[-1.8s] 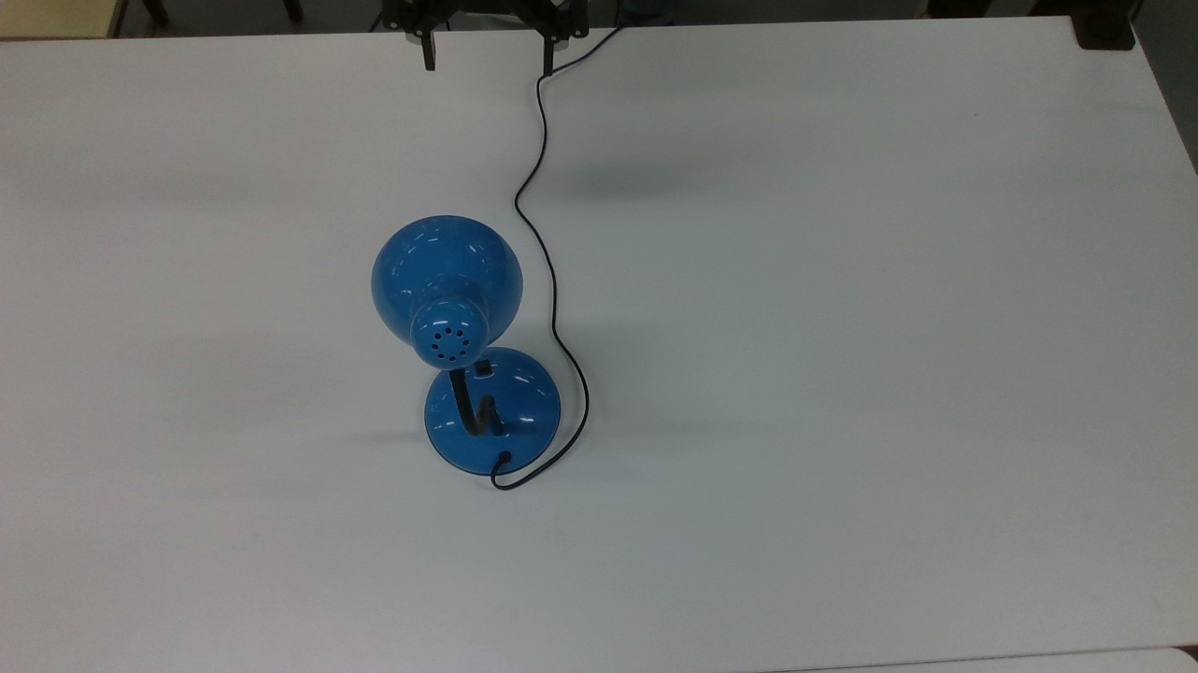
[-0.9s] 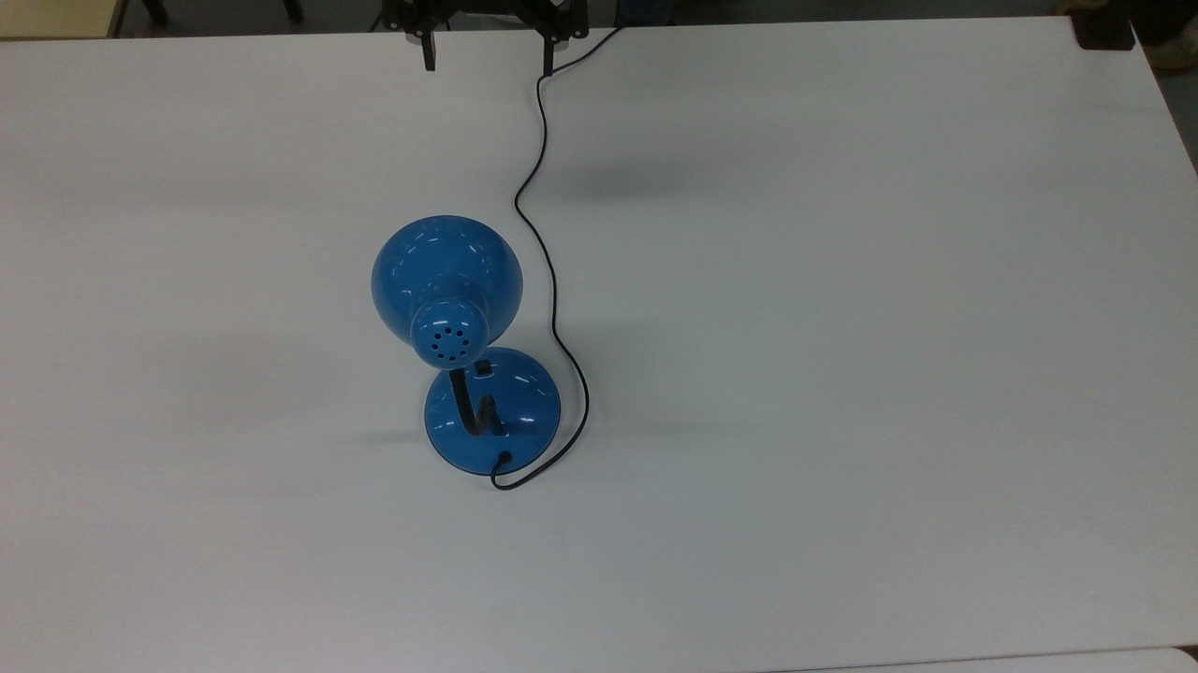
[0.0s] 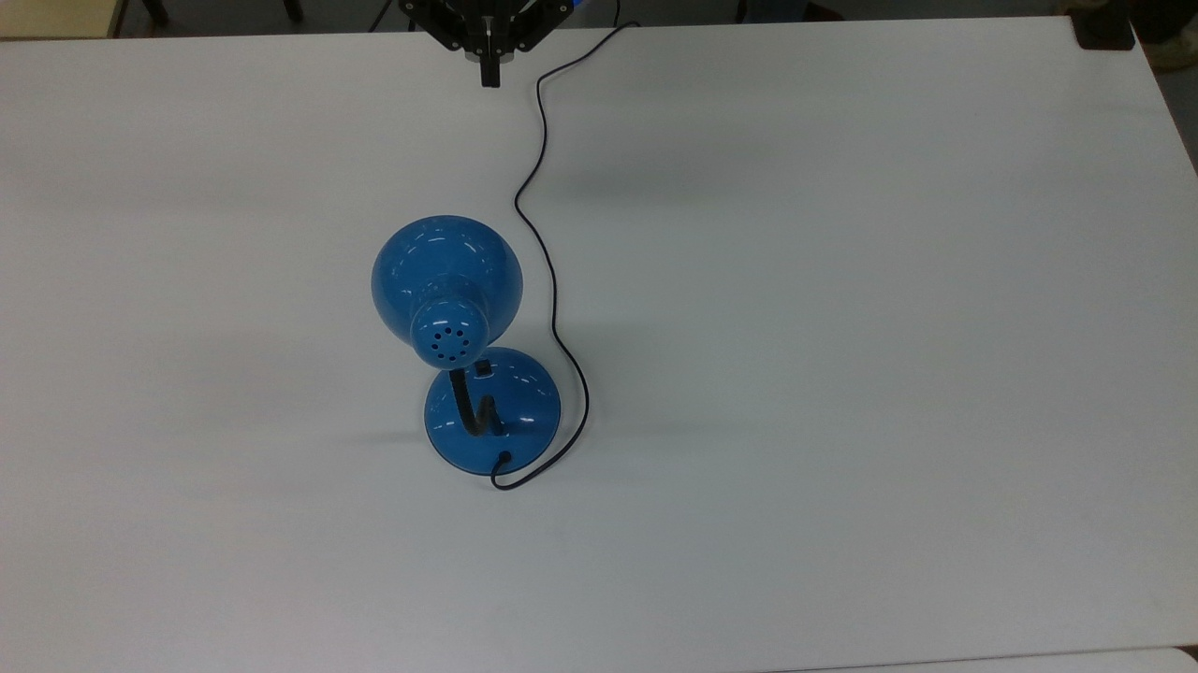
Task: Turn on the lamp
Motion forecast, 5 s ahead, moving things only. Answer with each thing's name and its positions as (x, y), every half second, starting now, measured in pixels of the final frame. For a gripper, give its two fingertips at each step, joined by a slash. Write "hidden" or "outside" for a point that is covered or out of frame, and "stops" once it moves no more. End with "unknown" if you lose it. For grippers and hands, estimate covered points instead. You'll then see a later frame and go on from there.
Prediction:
gripper: (490, 86)/(493, 86) (491, 87)/(492, 87) (492, 112)/(493, 112) (497, 159)/(497, 159) (494, 198)/(495, 198) (506, 234)/(506, 233) (519, 290)/(520, 290) (523, 331)/(524, 330) (498, 348)/(499, 348) (478, 365)/(479, 365) (502, 378)/(502, 378)

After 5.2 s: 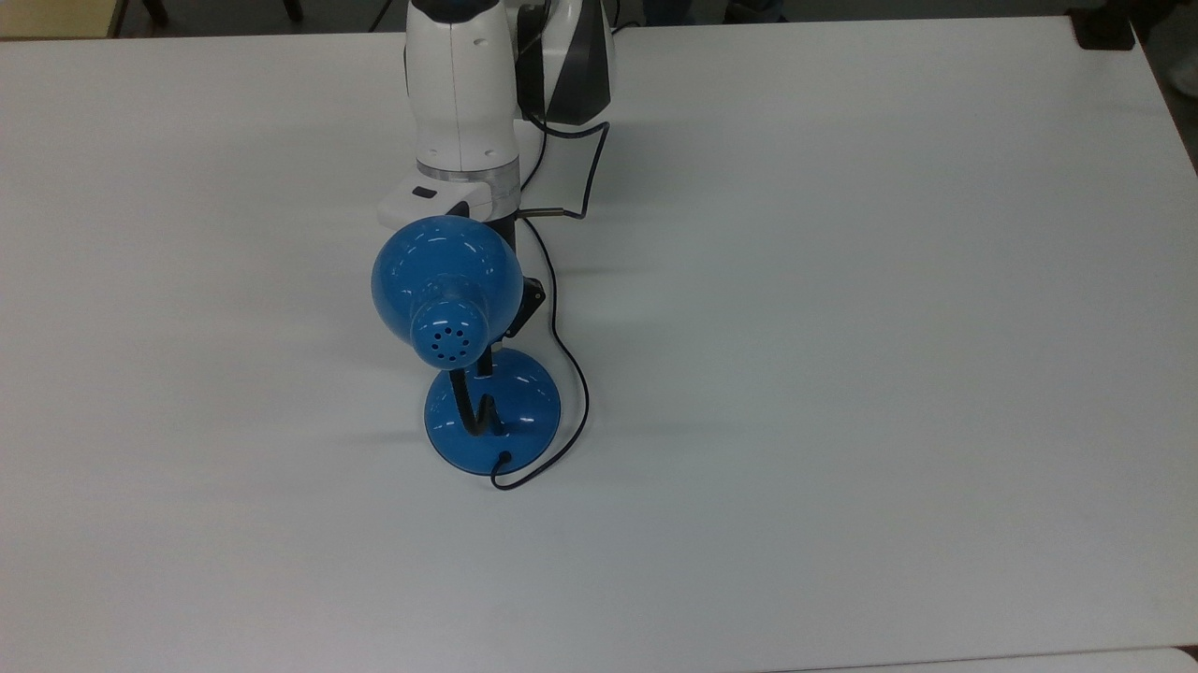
gripper: (502, 378)/(503, 378) (502, 377)/(503, 377) (502, 376)/(503, 376) (502, 377)/(503, 377) (502, 380)/(503, 380) (502, 389)/(503, 389) (498, 320)/(499, 320) (488, 198)/(488, 198) (491, 124)/(494, 124) (489, 89)/(515, 87) (450, 48)/(557, 42)

